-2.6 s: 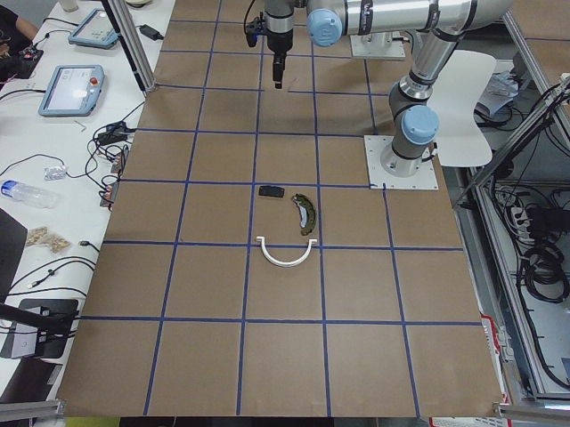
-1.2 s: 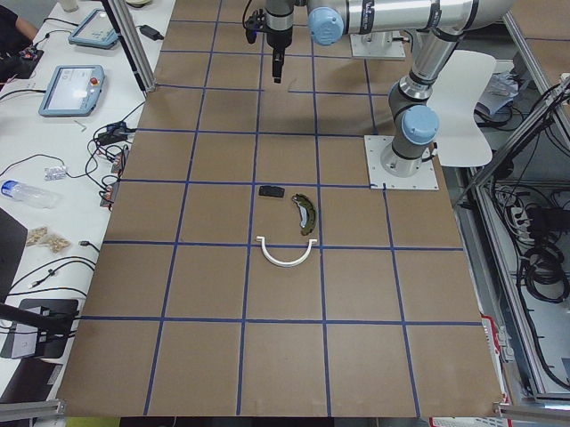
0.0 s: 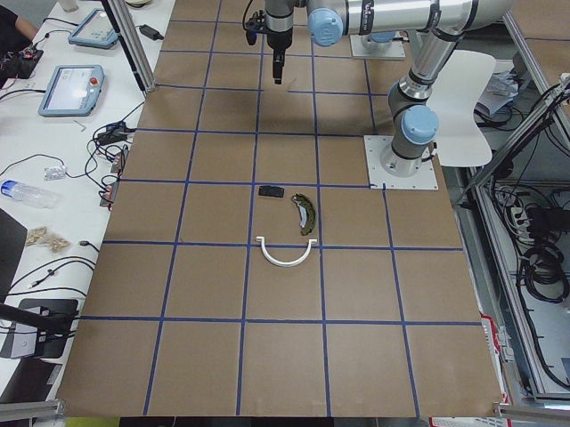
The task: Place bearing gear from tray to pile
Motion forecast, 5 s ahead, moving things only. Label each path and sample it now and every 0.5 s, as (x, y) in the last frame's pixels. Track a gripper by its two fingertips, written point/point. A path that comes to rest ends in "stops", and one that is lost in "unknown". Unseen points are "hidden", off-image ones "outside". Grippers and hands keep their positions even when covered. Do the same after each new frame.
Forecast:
robot's left gripper: (279, 84)/(281, 66) (277, 86)/(279, 68) (276, 90)/(278, 71) (275, 92)/(277, 73) (274, 95)/(275, 76) (268, 93)/(271, 76) (268, 93)/(273, 77) (269, 97)/(274, 82) (272, 101)/(277, 89) (277, 105)/(281, 95) (277, 102)/(279, 97)
robot's right gripper: (268, 6)/(268, 2) (280, 49)/(281, 45) (279, 81)/(280, 78) (278, 93)/(279, 90) (267, 59)/(268, 48) (274, 1)/outside outside outside outside stops

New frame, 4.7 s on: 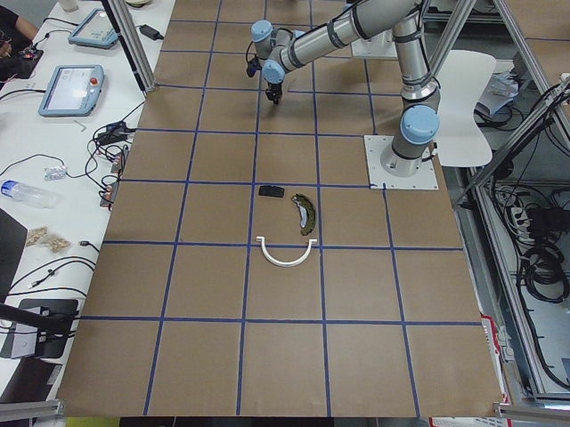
small black bearing gear: (276, 101) (272, 99) (264, 105) (251, 127) (256, 157) (260, 188) (265, 200) (271, 206) stops
robot's left gripper: (277, 104)/(281, 96) (277, 101)/(278, 97) (266, 103)/(267, 99) (250, 131)/(252, 126) (252, 167)/(254, 162) (261, 192)/(262, 187) (270, 205)/(270, 200) (274, 207)/(274, 202) (270, 211)/(272, 194) (251, 196)/(254, 177) (240, 159)/(243, 141)
robot's right gripper: outside outside outside outside outside outside (285, 28)/(285, 26) (293, 72)/(293, 70) (291, 96)/(292, 94) (283, 94)/(285, 88) (271, 64)/(274, 52)

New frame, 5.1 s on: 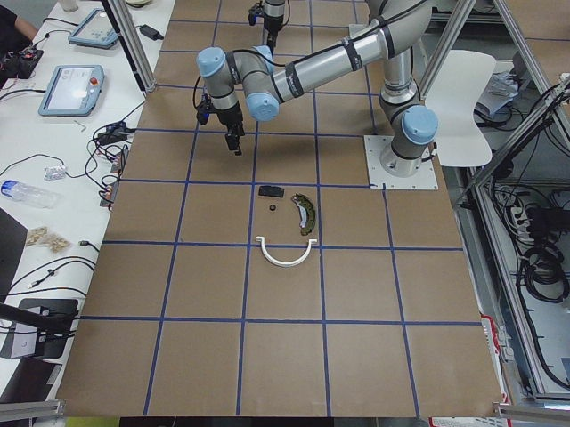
small black bearing gear: hidden hidden (290, 93) (290, 93) (290, 93) (290, 95) (290, 96) (286, 94) (282, 93) (268, 107) (262, 134)
robot's left gripper: (240, 152)/(243, 134) (249, 120)/(249, 104) (263, 99)/(260, 84) (277, 91)/(273, 77) (286, 98)/(283, 85) (289, 98)/(286, 87) (293, 98)/(291, 89) (292, 96)/(291, 92) (286, 94)/(286, 92) (269, 105)/(268, 102) (260, 139)/(260, 136)
robot's right gripper: (270, 54)/(273, 42) (272, 6)/outside outside outside outside outside outside outside outside outside outside

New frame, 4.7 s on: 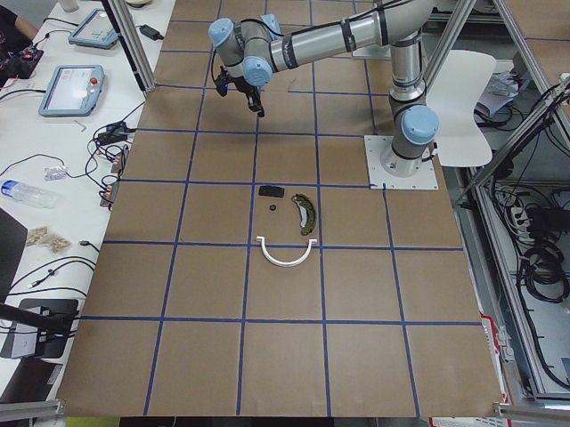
small black bearing gear: (261, 115) (262, 145) (264, 176) (266, 200) (270, 205) (272, 208) stops
robot's left gripper: (263, 115)/(263, 113) (261, 157)/(261, 154) (264, 194)/(264, 190) (266, 205)/(267, 202) (267, 209)/(267, 206) (271, 211)/(271, 208) (273, 211)/(274, 208) (274, 212)/(274, 208) (274, 216)/(274, 205) (257, 212)/(259, 191) (226, 158)/(231, 138)

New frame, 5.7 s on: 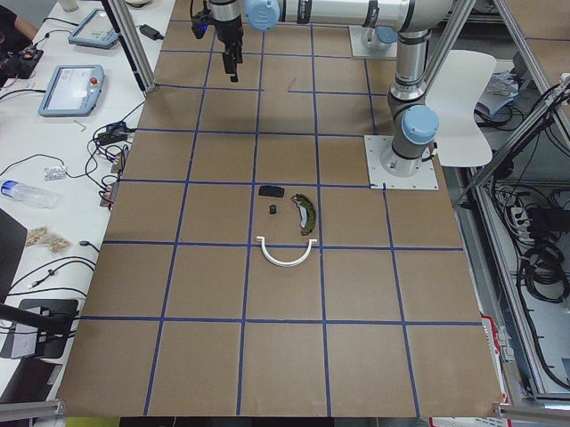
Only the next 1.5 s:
robot's left gripper: (235, 84)/(239, 67) (255, 68)/(258, 51) (271, 70)/(273, 53) (278, 81)/(279, 63)

